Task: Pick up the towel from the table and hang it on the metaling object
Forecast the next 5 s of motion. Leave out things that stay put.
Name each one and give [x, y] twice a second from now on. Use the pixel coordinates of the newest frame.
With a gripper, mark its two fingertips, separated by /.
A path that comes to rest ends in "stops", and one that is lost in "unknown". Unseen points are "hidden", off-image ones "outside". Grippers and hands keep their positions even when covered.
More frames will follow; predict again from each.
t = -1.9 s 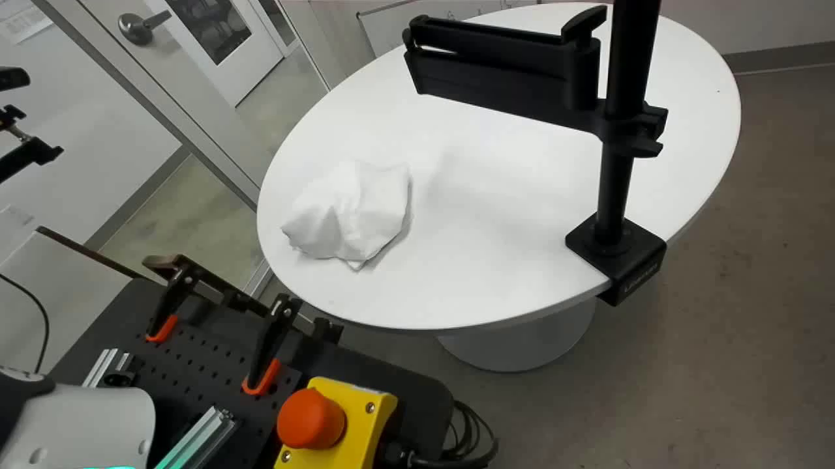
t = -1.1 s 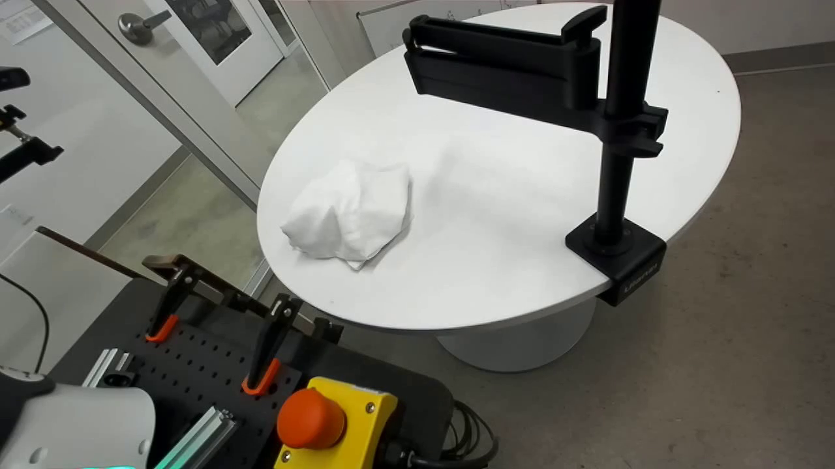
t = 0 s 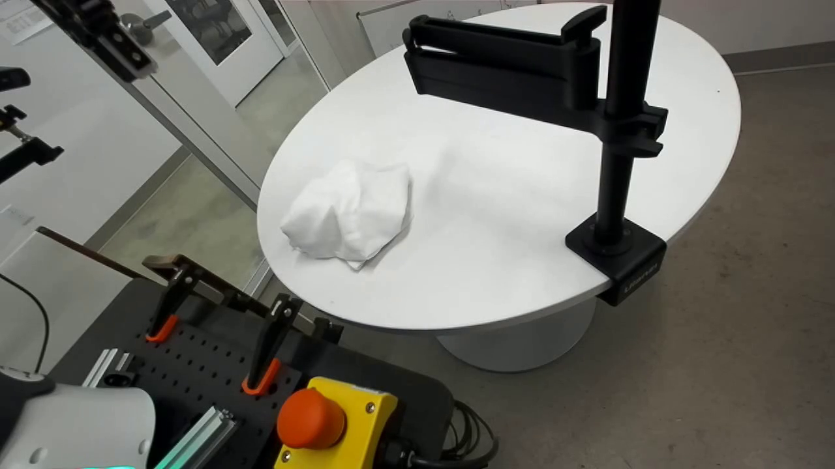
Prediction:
gripper: [149, 69]/[138, 75] [238, 130]/[212, 134] [290, 139]/[260, 148] [329, 160]/[298, 171] [332, 156]/[305, 163] [336, 165]/[315, 171] [341, 184]/[322, 188] [347, 198]/[333, 200] [345, 202]/[342, 202] [344, 189]/[344, 189] [318, 169]/[318, 169]

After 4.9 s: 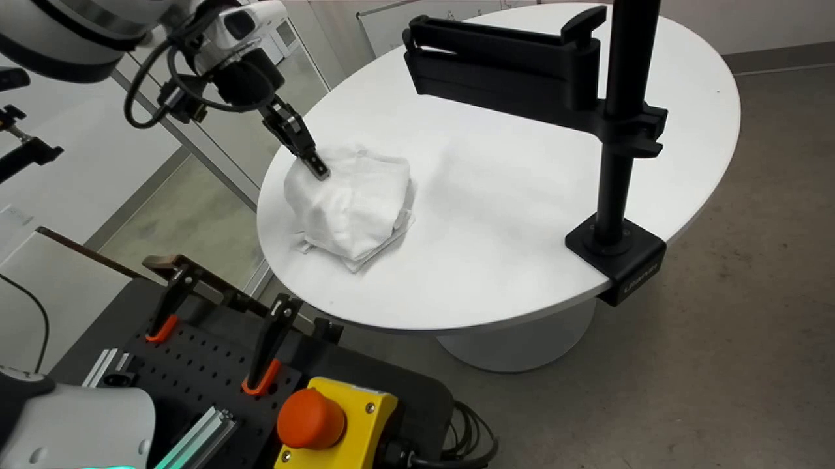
white towel with blue stripes: [350, 206] [332, 182] [316, 137] [308, 91] [313, 65] [329, 59] [352, 62] [418, 59] [466, 54] [489, 59] [495, 64]
gripper: [327, 175]/[326, 175] [291, 141]/[291, 141] [235, 64]/[235, 64] outside outside outside outside outside outside outside outside

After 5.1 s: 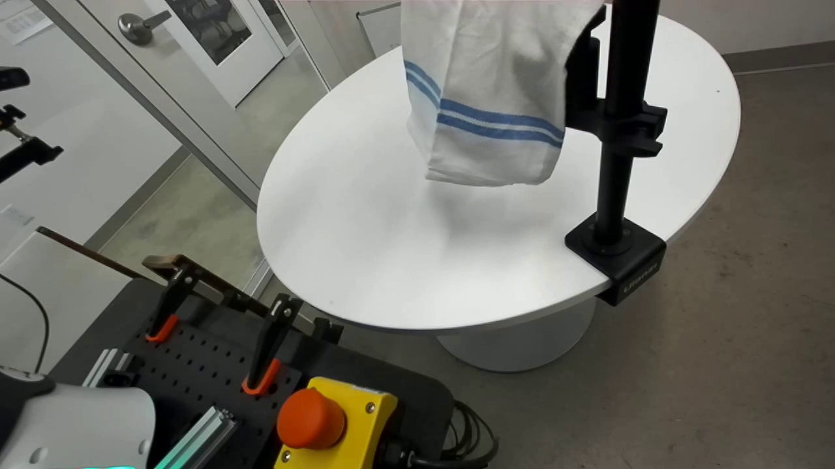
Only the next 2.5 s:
white towel with blue stripes: [496, 65] [496, 65] [495, 72] [500, 92] stops

